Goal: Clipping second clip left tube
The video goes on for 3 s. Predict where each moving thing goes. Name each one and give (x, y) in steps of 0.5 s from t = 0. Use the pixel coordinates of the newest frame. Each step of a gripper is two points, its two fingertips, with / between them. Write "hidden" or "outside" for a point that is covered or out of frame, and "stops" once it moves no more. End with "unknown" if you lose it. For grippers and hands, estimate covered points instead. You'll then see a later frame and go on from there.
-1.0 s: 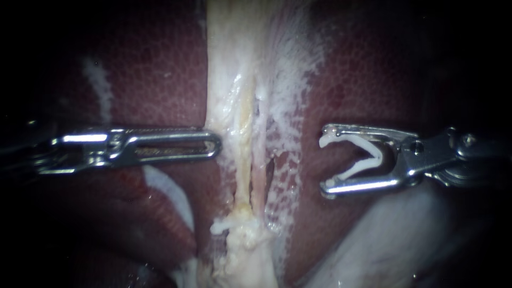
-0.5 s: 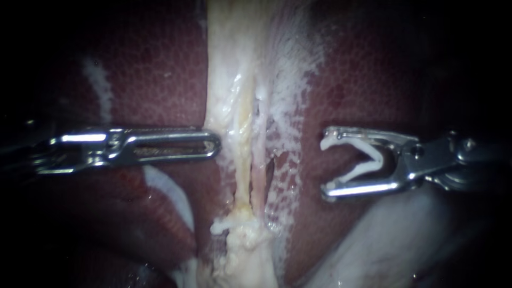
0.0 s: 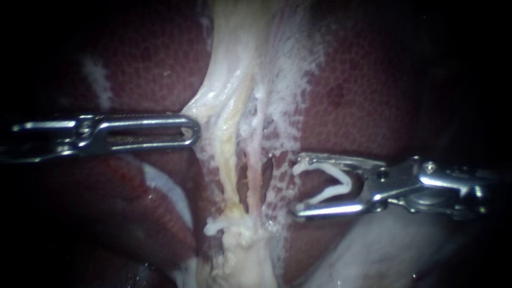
white surgical clip: (323, 183) (292, 196) (260, 208) (229, 221) (225, 220) (221, 219) (217, 218)
left gripper: (198, 126)/(199, 134) (196, 130)/(198, 138) (194, 133)/(196, 141) (193, 136)/(194, 145) stops
right gripper: (296, 158)/(294, 214) (267, 172)/(264, 225) (238, 186)/(235, 236) (210, 200)/(206, 246) (204, 206)/(201, 240) (198, 212)/(195, 234) (192, 218)/(190, 227)

